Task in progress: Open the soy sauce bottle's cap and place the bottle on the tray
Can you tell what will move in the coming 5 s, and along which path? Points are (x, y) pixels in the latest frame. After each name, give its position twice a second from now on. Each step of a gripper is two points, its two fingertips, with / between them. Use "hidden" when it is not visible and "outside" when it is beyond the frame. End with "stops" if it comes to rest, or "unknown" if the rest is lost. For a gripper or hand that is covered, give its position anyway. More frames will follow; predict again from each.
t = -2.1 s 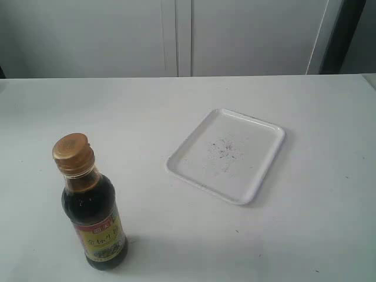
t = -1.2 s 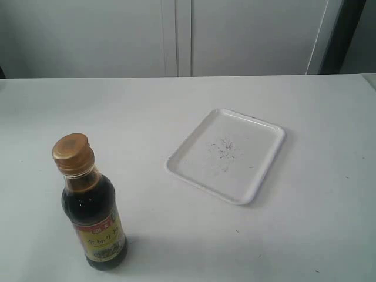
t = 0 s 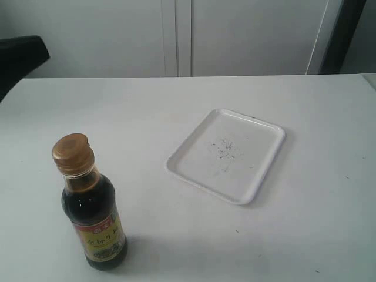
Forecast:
soy sauce bottle with orange flip cap: (91, 206) (91, 206) (91, 206) (91, 206) (91, 206) (91, 206) (91, 206) (93, 203) (96, 200) stops
robot's left gripper: (45, 48)/(46, 49) (72, 51)/(90, 82) (88, 62)/(114, 99) (104, 101)/(129, 139) (98, 129)/(124, 171) (103, 141)/(129, 178) (105, 171)/(132, 208) (106, 183)/(133, 218) (114, 191)/(132, 221) stops

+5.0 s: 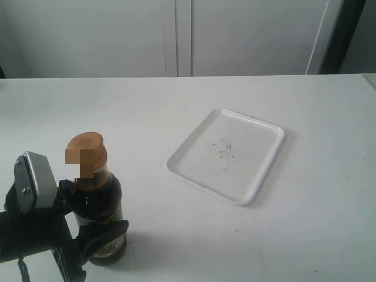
robot's right gripper: outside outside outside (349, 8)/(349, 8) (272, 48)/(272, 48) (223, 93)/(223, 93) (175, 131)/(175, 131) (130, 140)/(130, 140) (105, 133)/(105, 133) (95, 132)/(95, 132) (10, 98)/(10, 98)

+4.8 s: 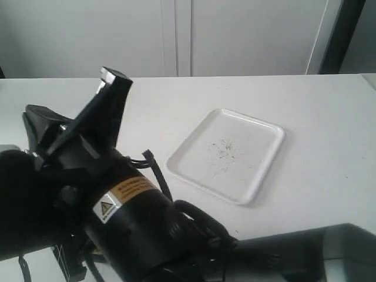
soy sauce bottle with orange flip cap: (98, 202) (96, 200) (96, 199) (96, 199) (96, 199) (96, 198) (97, 176) (98, 148) (146, 101) (190, 90) (217, 94)
robot's left gripper: (113, 189)/(131, 220) (113, 189)/(131, 220) (113, 189)/(131, 220) (113, 189)/(131, 220) (113, 189)/(131, 220) (112, 188)/(131, 218) (111, 182)/(131, 209) (112, 150)/(133, 175) (161, 91)/(185, 115) (204, 88)/(229, 109) (222, 94)/(247, 112)
robot's right gripper: (32, 106)/(32, 106) (12, 87)/(12, 87) (66, 59)/(66, 59) (154, 86)/(154, 86) (223, 136)/(223, 135) (281, 134)/(281, 134) (312, 122)/(312, 122) (323, 137)/(323, 137) (333, 142)/(333, 142) (319, 141)/(319, 141) (318, 139)/(318, 139)

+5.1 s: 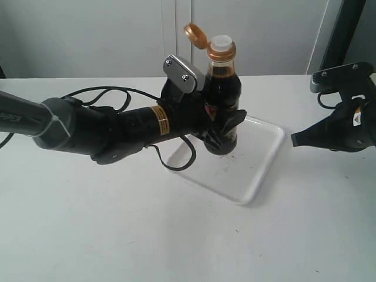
soy sauce bottle with orange flip cap: (222, 95) (224, 98) (226, 102) (227, 105) (226, 106) stops
robot's left gripper: (226, 93)/(251, 111) (231, 96)/(255, 112) (231, 101)/(255, 115) (228, 105)/(252, 119) (226, 106)/(251, 119) (224, 95)/(261, 113) (221, 84)/(259, 104) (219, 68)/(259, 88) (216, 34)/(260, 55) (218, 9)/(233, 17) outside

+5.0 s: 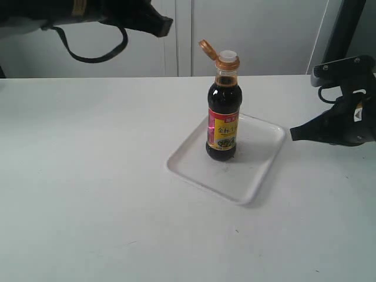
robot's left gripper: outside outside (24, 53)/(27, 55) outside outside outside outside outside outside outside outside
robot's right gripper: (316, 132)/(316, 132) (316, 132)/(316, 132) (316, 132)/(316, 132) (325, 122)/(325, 122) (326, 98)/(326, 98) (338, 118)/(338, 118) (366, 58)/(366, 58) outside outside stops

